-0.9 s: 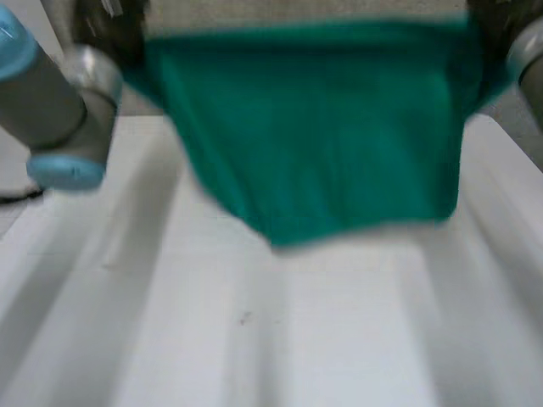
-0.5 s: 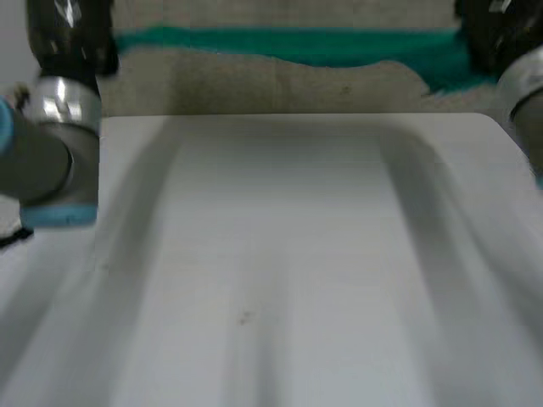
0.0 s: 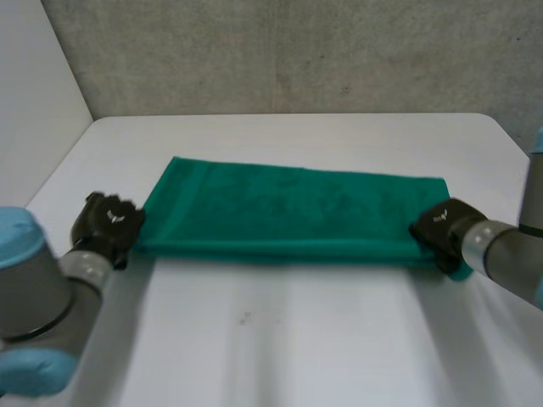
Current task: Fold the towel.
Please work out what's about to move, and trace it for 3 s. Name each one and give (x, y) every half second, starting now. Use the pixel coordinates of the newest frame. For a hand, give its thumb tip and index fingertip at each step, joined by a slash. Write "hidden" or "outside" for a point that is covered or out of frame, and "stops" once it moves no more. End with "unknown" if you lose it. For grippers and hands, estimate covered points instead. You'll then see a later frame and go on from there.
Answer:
green towel: (300, 215) (310, 242) (314, 238) (319, 233) stops
left black-gloved robot hand: (137, 235)/(141, 215) (173, 217)/(179, 195) (190, 203)/(201, 175) (206, 188)/(223, 155) (208, 189)/(224, 159) (209, 190)/(225, 163) (210, 192)/(226, 166)
right black-gloved robot hand: (425, 247)/(412, 230) (433, 245)/(420, 229) (427, 233)/(408, 203) (422, 220)/(397, 178) (424, 223)/(404, 186) (426, 225)/(410, 194) (428, 227)/(417, 203)

